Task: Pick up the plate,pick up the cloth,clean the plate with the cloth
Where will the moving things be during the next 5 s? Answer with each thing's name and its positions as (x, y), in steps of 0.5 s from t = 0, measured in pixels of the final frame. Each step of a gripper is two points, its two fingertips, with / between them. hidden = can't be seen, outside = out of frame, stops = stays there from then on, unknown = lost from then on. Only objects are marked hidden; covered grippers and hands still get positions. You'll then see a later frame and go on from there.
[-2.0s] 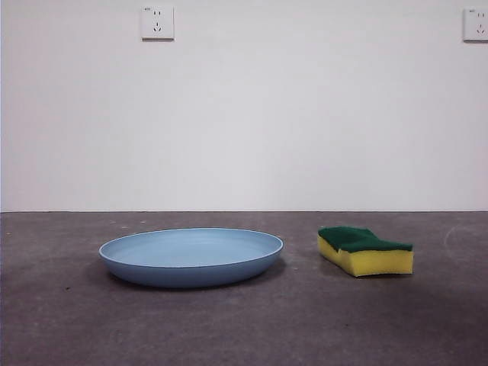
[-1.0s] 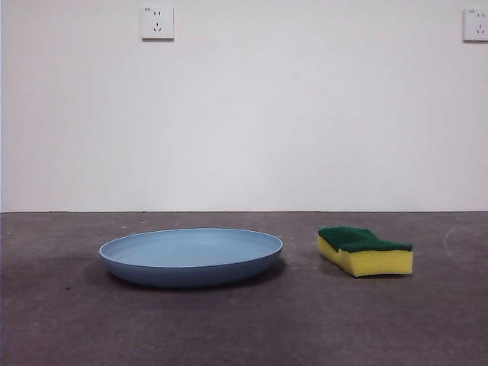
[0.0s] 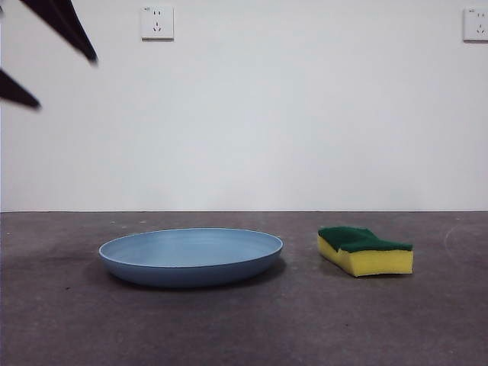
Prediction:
blue plate: (191, 257) (191, 257) (191, 257) (191, 257) (191, 257) (195, 223) (179, 144) (172, 146) (172, 146) (177, 141) (230, 112)
yellow and green sponge: (364, 252) (364, 252) (364, 252) (364, 252) (364, 252) (364, 252) (364, 252) (365, 252) (367, 254) (338, 140) (259, 91)
left gripper: (39, 106)/(95, 62) (78, 183)/(137, 159) (85, 226)/(145, 213) (93, 250)/(153, 239) (113, 259)/(139, 256) (124, 210)/(131, 211) (110, 123)/(116, 125) (104, 123)/(110, 125) (104, 123)/(110, 125) (110, 118)/(116, 120) (152, 104)/(158, 104)
right gripper: outside outside outside outside outside outside (362, 133)/(427, 148) (339, 229)/(395, 231) (344, 258)/(378, 250) (334, 138)/(346, 134) (258, 89)/(268, 88)

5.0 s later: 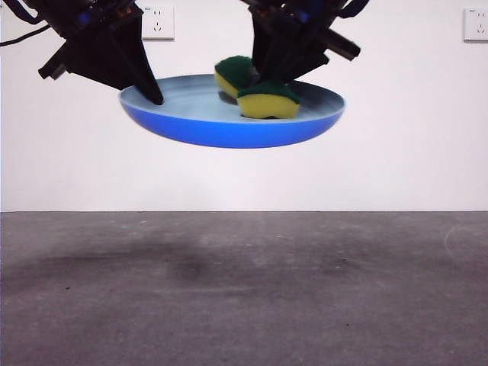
blue plate: (232, 111) (225, 118) (224, 115) (240, 99) (220, 132) (185, 177) (176, 233) (174, 255) stops
yellow and green sponge: (255, 89) (285, 117) (273, 104) (235, 90) (313, 109) (286, 66) hidden hidden (340, 48) (338, 177) (344, 240)
left gripper: (154, 103)/(160, 104) (149, 104)/(155, 105) (147, 106)/(153, 106) (161, 92)/(168, 93) (141, 114)/(148, 114) (114, 151)/(120, 153) (110, 203)/(120, 205) (101, 211)/(136, 211) (94, 149)/(155, 139) (63, 80)/(127, 61) (51, 53)/(116, 30)
right gripper: (255, 87)/(265, 86) (281, 117)/(292, 114) (269, 105)/(280, 103) (231, 89)/(241, 88) (306, 111)/(317, 108) (279, 70)/(291, 67) outside outside (331, 49)/(342, 45) (332, 176)/(343, 172) (317, 231)/(362, 230)

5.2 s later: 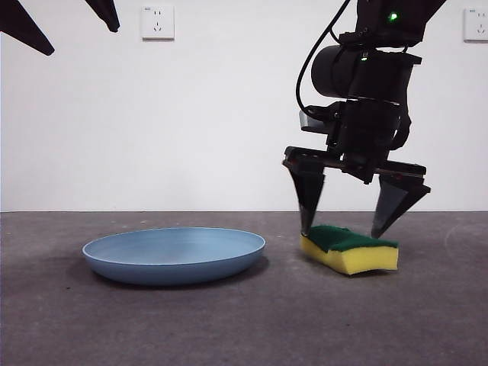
left gripper: (51, 53)/(116, 30) (54, 52)/(82, 47) (50, 31)/(57, 29) (25, 67)/(30, 64) outside outside outside outside outside outside outside
right gripper: (305, 235)/(375, 236) (313, 188)/(346, 191) (364, 72)/(371, 74) (421, 26)/(425, 29) (432, 21)/(435, 25) (432, 21)/(435, 25) (432, 21)/(435, 25) (432, 21)/(435, 25) (432, 21)/(435, 25) (432, 21)/(435, 25) outside

